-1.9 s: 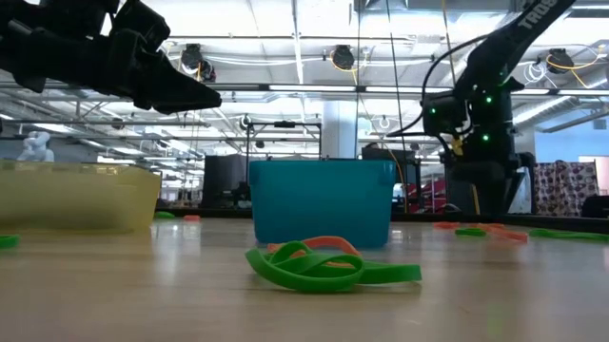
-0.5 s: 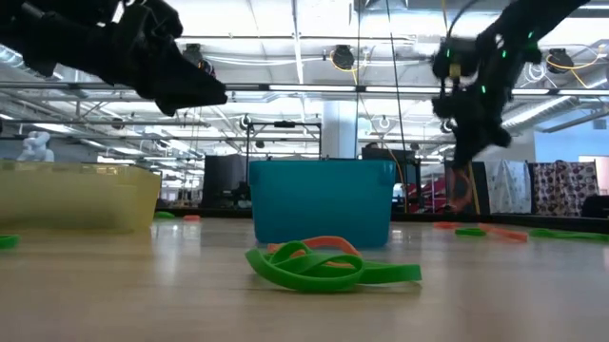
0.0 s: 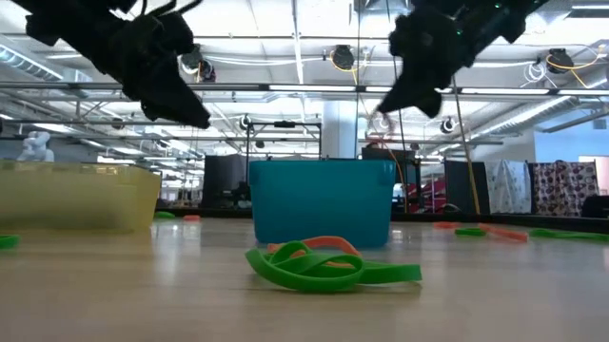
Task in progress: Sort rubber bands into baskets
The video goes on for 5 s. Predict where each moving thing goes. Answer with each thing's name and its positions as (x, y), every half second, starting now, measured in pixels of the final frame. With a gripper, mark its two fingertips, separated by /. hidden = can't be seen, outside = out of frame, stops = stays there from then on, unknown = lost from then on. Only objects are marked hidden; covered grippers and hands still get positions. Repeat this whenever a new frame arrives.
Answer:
orange rubber band: (381, 127) (336, 145) hidden hidden hidden hidden hidden hidden hidden hidden hidden
orange rubber band: (315, 251) (315, 251) (315, 251) (315, 251) (315, 251) (315, 251) (315, 251) (315, 251) (305, 250) (317, 89) (322, 85)
green rubber band: (346, 266) (346, 266) (346, 266) (346, 266) (346, 266) (346, 266) (346, 266) (346, 266) (341, 263) (317, 256) (317, 256)
robot's left gripper: (209, 127)/(209, 119) (183, 131)/(182, 125) (163, 140)/(161, 135) (154, 132)/(149, 121) (106, 58)/(74, 23) (113, 72)/(83, 43) (112, 88)/(82, 61) (112, 88)/(82, 61) (112, 88)/(81, 62) (123, 89)/(93, 67) (154, 94)/(137, 79)
robot's right gripper: (380, 112)/(380, 112) (335, 128)/(335, 128) (329, 119)/(329, 123) (303, 54)/(297, 62) (289, 113)/(275, 112) (342, 191)/(305, 175) (353, 218)/(318, 192) (338, 269)/(303, 242) (316, 252)/(314, 250) (319, 102)/(318, 102) (332, 69)/(332, 69)

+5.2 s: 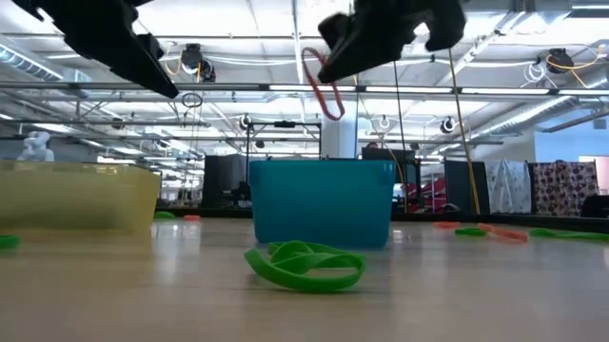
orange rubber band: hidden hidden hidden hidden hidden hidden hidden hidden (161, 198) (190, 177) (249, 134)
robot's left gripper: (177, 96)/(166, 88) (207, 112)/(201, 112) (199, 127)/(201, 125) (172, 176)/(180, 174) (146, 200)/(152, 200) (136, 213)/(141, 215) (144, 214)/(147, 216) (155, 207)/(156, 207) (165, 188)/(165, 188) (196, 178)/(196, 177) (262, 118)/(262, 117)
robot's right gripper: (323, 81)/(322, 81) (343, 93)/(335, 96) (379, 95)/(368, 97) (387, 124)/(379, 127) (367, 134)/(361, 136) (368, 135)/(362, 137) (367, 135)/(362, 137) (366, 133)/(361, 136) (366, 134)/(361, 136) (366, 150)/(362, 154) (368, 146)/(362, 150)

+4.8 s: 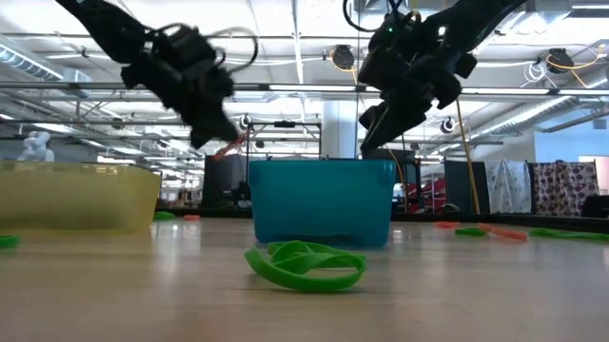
orange rubber band: (228, 148) (279, 112) (301, 151) (313, 171) hidden hidden hidden hidden hidden hidden hidden
orange rubber band: (446, 225) (446, 225) (446, 225) (446, 225) (446, 225) (446, 225) (446, 225) (446, 225) (448, 226) (408, 183) (345, 128)
robot's left gripper: (242, 142)/(242, 141) (292, 105)/(292, 104) (323, 145)/(323, 144) (323, 161)/(323, 160) (316, 161)/(315, 158) (260, 136)/(261, 137) (258, 157)/(260, 156) (261, 160)/(263, 160) (261, 160)/(263, 160) (281, 145)/(280, 140) (311, 117)/(310, 113)
robot's right gripper: (367, 147)/(362, 150) (375, 147)/(371, 152) (406, 181)/(400, 184) (391, 187)/(386, 189) (378, 195)/(374, 196) (382, 199)/(378, 200) (405, 204)/(405, 202) (430, 219)/(435, 217) (442, 235)/(446, 234) (412, 190)/(412, 190) (348, 111)/(348, 111)

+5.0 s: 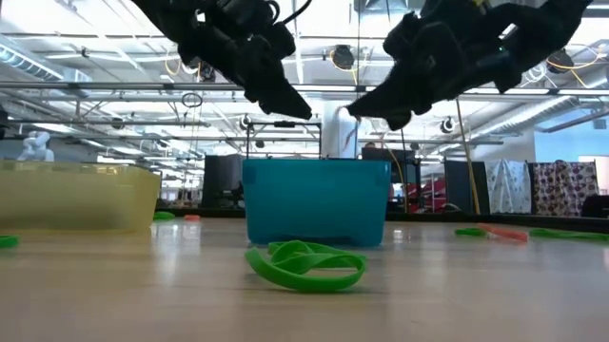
orange rubber band: (345, 128) (317, 131) hidden hidden hidden hidden hidden hidden hidden hidden hidden
orange rubber band: hidden hidden hidden hidden hidden hidden hidden (574, 178) (386, 107) (348, 107) (314, 113)
robot's left gripper: (311, 117)/(310, 113) (272, 94)/(270, 89) (268, 90)/(266, 85) (256, 108)/(253, 103) (257, 107)/(253, 103) (256, 105)/(251, 100) (247, 94)/(240, 86) (240, 86)/(231, 75) (217, 122)/(208, 114) (140, 104)/(120, 84) (14, 31)/outside
robot's right gripper: (348, 111)/(348, 111) (319, 115)/(319, 115) (336, 129)/(333, 136) (450, 150)/(439, 162) outside/(592, 205) outside outside (607, 208)/(606, 208) (364, 92)/(364, 92) (314, 94)/(314, 94) (312, 89)/(311, 89)

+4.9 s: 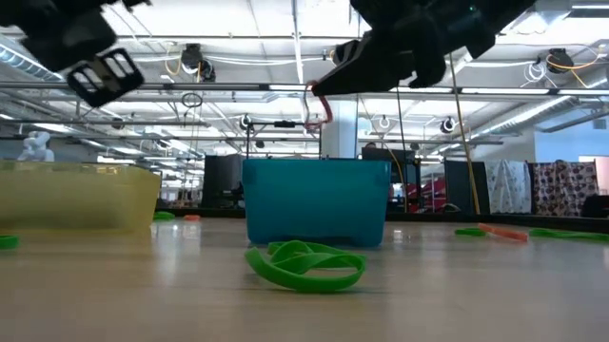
orange rubber band: (317, 107) (301, 134) hidden hidden hidden hidden hidden hidden hidden hidden hidden
orange rubber band: hidden hidden hidden hidden hidden hidden hidden (211, 49) (290, 102) (314, 141) (317, 144)
robot's left gripper: (51, 48)/(10, 8) outside outside outside outside outside outside (256, 5)/(256, 5) (313, 92)/(313, 92) (321, 129)/(321, 129) (323, 127)/(324, 121)
robot's right gripper: (314, 91)/(312, 91) (303, 112)/(301, 112) (319, 124)/(318, 127) (327, 112)/(323, 122) (324, 80)/(317, 95) (324, 79)/(318, 95) (355, 66)/(340, 86) (415, 145)/(395, 143) (402, 165)/(386, 152) (409, 166)/(397, 160) (416, 120)/(417, 120)

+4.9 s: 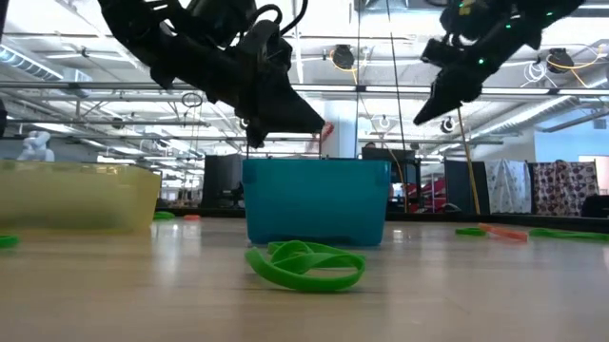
orange rubber band: (191, 218) (191, 218) (191, 218) (191, 218) (191, 218) (203, 211) (250, 162) (293, 130) (308, 151) hidden hidden
robot's left gripper: (321, 130)/(323, 126) (315, 113)/(319, 103) (226, 162)/(230, 162) (199, 190)/(204, 190) (194, 216)/(199, 217) (195, 219)/(196, 219) (259, 149)/(260, 148) (299, 95)/(299, 95) (310, 148)/(310, 148) (311, 148)/(309, 145) (314, 117)/(310, 110)
robot's right gripper: (414, 125)/(413, 124) (424, 141)/(424, 141) (422, 160)/(423, 160) (423, 168)/(423, 168) (422, 168)/(423, 168) (422, 168)/(424, 168) (423, 166)/(423, 169) (424, 166)/(428, 173) (471, 179)/(471, 189) (485, 190)/(487, 194) (502, 238)/(504, 233)

